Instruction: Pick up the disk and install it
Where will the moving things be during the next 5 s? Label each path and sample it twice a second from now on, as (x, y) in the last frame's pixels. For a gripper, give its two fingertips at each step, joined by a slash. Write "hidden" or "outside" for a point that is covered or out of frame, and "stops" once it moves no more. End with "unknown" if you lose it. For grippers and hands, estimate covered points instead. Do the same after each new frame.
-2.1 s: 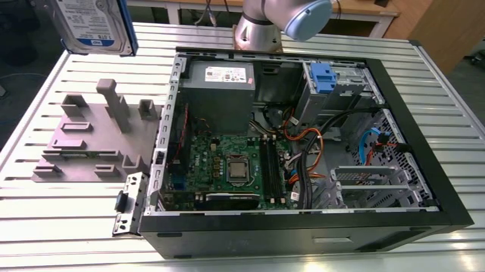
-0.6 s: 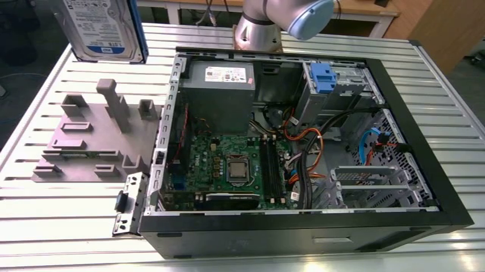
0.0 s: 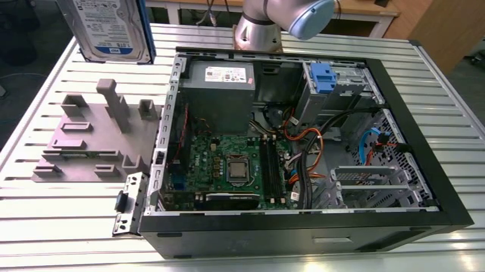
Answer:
hard disk in blue caddy: (106, 20) (112, 20) (116, 21) (120, 21) (123, 21) (128, 21) (135, 21) (143, 21) (149, 21) (154, 22) (159, 22)

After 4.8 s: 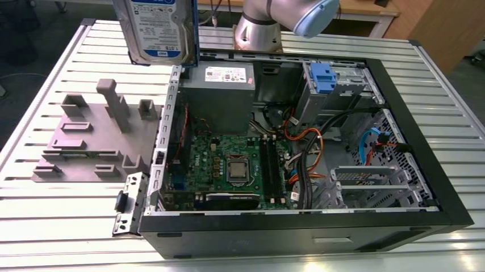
hard disk in blue caddy: (157, 22) (161, 22) (165, 22) (170, 22) (172, 22) (172, 23) (174, 25) (182, 26) (190, 28) (199, 29) (207, 29)
gripper: outside outside outside outside outside outside outside/(140, 3) outside/(142, 5) outside/(153, 6) outside/(169, 7) outside/(181, 8)

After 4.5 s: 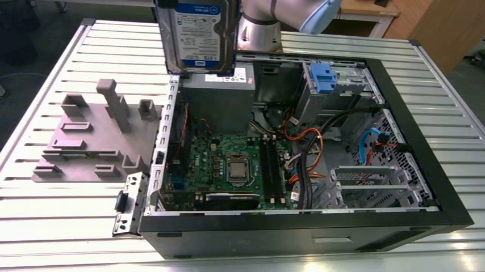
hard disk in blue caddy: (199, 29) (207, 29) (216, 29) (224, 29) (233, 29) (236, 30) (239, 31) (240, 35) (241, 38) (246, 38) (252, 38)
gripper: outside/(169, 7) outside/(181, 8) outside/(192, 9) outside/(202, 9) outside/(205, 10) outside/(209, 10) (212, 0)/(211, 11) (212, 4)/(211, 15) (213, 7)/(212, 18) (218, 8)/(218, 18) (225, 8)/(224, 19)

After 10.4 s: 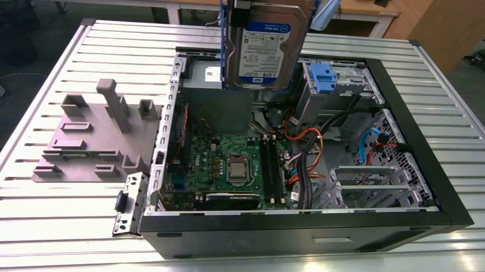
hard disk in blue caddy: (266, 42) (268, 43) (268, 44) (268, 46) (269, 48) (270, 49) (270, 50) (270, 51) (270, 52) stops
gripper: (237, 14)/(238, 25) (239, 14)/(240, 25) (240, 14)/(240, 26) (240, 17)/(241, 28) (240, 19)/(241, 31) (240, 20)/(241, 32) (240, 21)/(241, 33) (240, 21)/(241, 34) (240, 23)/(241, 35) stops

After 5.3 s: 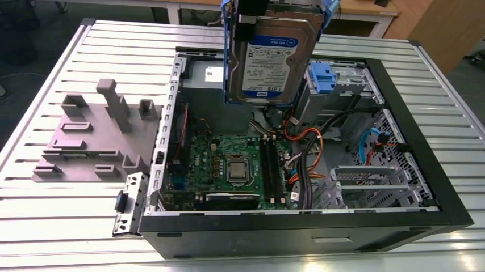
hard disk in blue caddy: (271, 56) (276, 56) (279, 56) (281, 58) (281, 59) (282, 61) (283, 64) (284, 68) (285, 72) (286, 76) (286, 79)
gripper: (241, 26)/(242, 39) (245, 27)/(245, 40) (249, 27)/(250, 40) (251, 28)/(252, 41) (251, 30)/(253, 43) (252, 33)/(253, 46) (252, 35)/(253, 49) (252, 39)/(254, 53) (253, 43)/(254, 58) (253, 47)/(255, 62) (254, 50)/(255, 66)

